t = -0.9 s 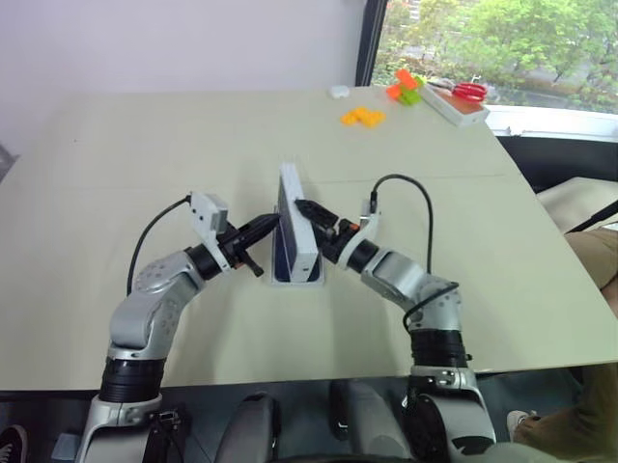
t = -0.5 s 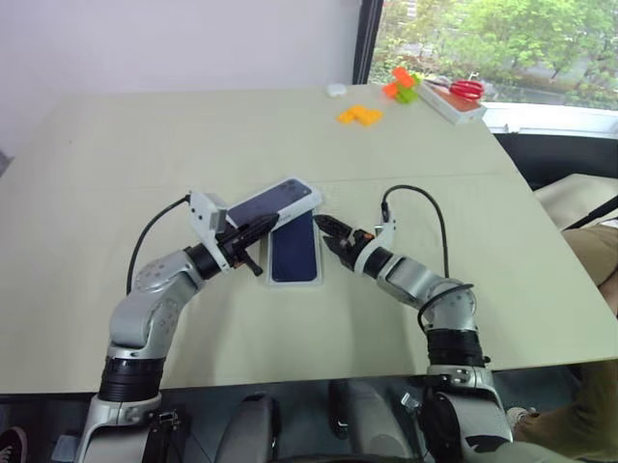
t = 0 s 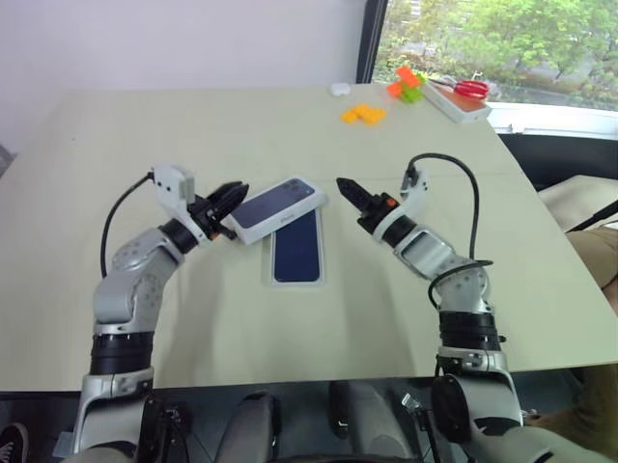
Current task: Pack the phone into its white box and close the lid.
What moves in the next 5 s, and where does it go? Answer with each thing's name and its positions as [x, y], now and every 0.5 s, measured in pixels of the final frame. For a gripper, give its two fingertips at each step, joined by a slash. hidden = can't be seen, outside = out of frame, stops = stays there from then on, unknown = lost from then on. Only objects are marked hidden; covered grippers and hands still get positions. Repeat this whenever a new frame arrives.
white phone box lid: [277, 209] [279, 208] [286, 209] [294, 210] [299, 208] [304, 207] [306, 210] [308, 219] [306, 227] stops
left gripper: [249, 186]/[242, 181] [241, 178]/[208, 166] [251, 194]/[228, 184] [260, 209]/[249, 203] [269, 222]/[267, 219] [276, 224]/[274, 220] [282, 229]/[280, 226] [283, 240]/[281, 236] [278, 252]/[276, 248] stops
right gripper: [337, 178]/[340, 188] [318, 210]/[320, 214] [320, 211]/[322, 214] [322, 211]/[324, 215] [328, 213]/[330, 217] [330, 210]/[332, 214] [334, 210]/[335, 214] [336, 220]/[338, 224] [335, 230]/[336, 235] [336, 235]/[338, 240] [339, 244]/[340, 247]

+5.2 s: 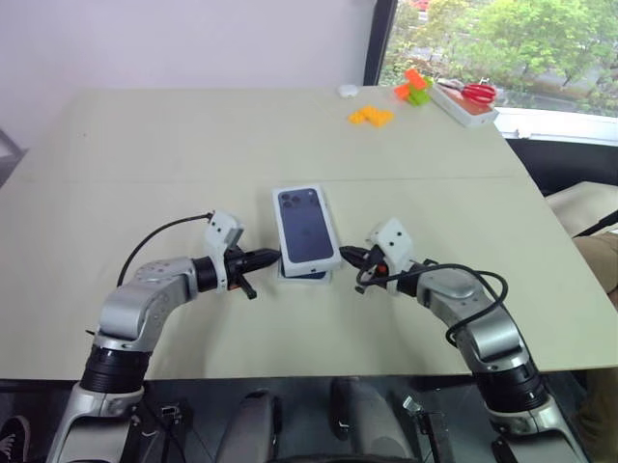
white phone box lid: [306, 231] [306, 235] [304, 236] [305, 236] [303, 237] [302, 239] [301, 241] stops
left gripper: [282, 255]/[280, 251] [275, 256]/[273, 252] [276, 259]/[274, 256] [275, 257]/[273, 253] [274, 254]/[272, 250] [272, 257]/[271, 253] [273, 264]/[271, 260] [283, 266]/[281, 262] [291, 258]/[289, 254] [291, 223]/[289, 219] [286, 223]/[284, 220]
right gripper: [339, 248]/[341, 252] [333, 259]/[334, 263] [334, 259]/[335, 263] [333, 261]/[334, 265] [332, 259]/[333, 263] [331, 259]/[332, 263] [330, 262]/[331, 266] [326, 267]/[327, 270] [322, 262]/[323, 266] [319, 227]/[320, 231] [325, 222]/[327, 226]

